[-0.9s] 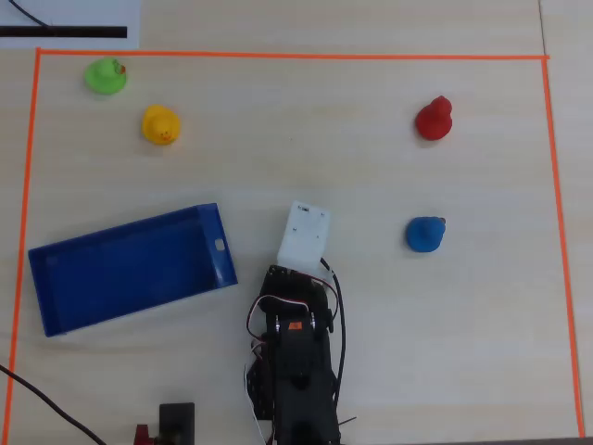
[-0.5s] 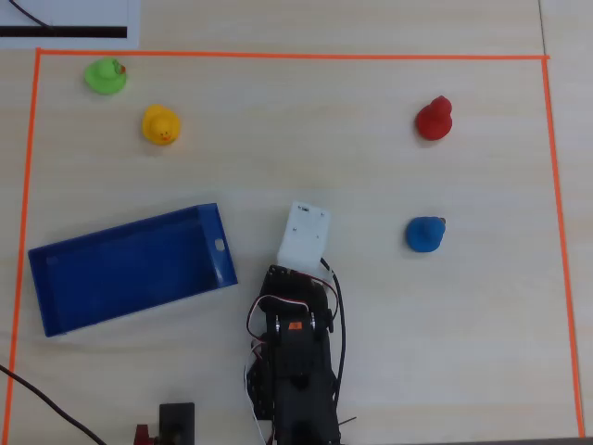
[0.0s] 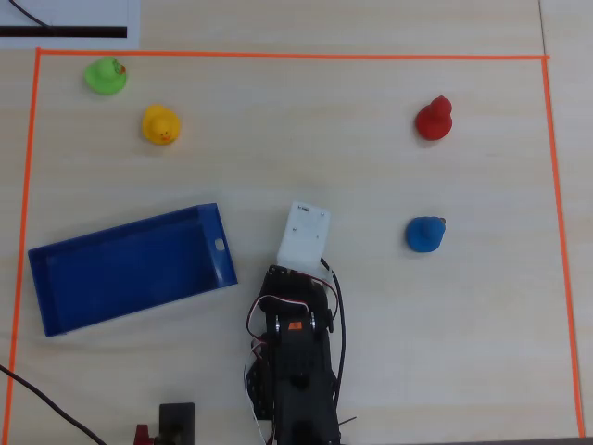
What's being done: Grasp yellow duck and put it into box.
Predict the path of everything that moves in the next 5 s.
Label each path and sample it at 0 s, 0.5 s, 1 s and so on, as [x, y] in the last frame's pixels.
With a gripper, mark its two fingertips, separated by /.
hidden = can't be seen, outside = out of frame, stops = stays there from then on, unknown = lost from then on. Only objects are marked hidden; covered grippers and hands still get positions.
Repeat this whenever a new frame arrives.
yellow rubber duck: [161, 125] [161, 125] [161, 125] [161, 125] [161, 125] [161, 125] [161, 125] [159, 123] [209, 113] [236, 234] hidden
gripper: [290, 274]/[290, 274] [290, 274]/[290, 274] [290, 274]/[290, 274] [292, 274]/[290, 274] [276, 222]/[229, 209] [197, 147]/[140, 131] [191, 137]/[140, 121] [181, 135]/[149, 124] [214, 125]/[208, 122] [232, 246]/[226, 244] [161, 296]/[154, 296]

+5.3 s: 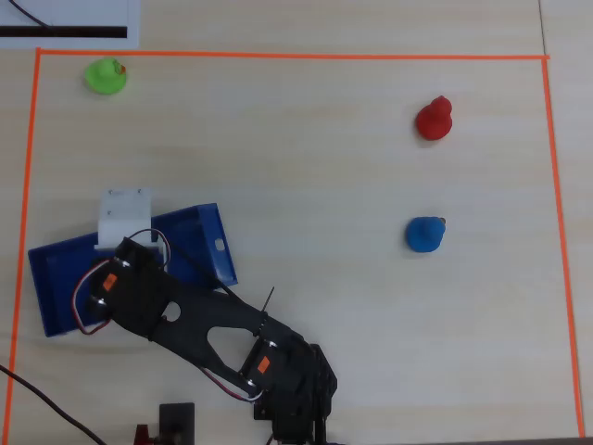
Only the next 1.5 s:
gripper: [140, 279]/[134, 279] [153, 257]/[100, 257] [257, 216]/[257, 216] [289, 262]/[289, 262]

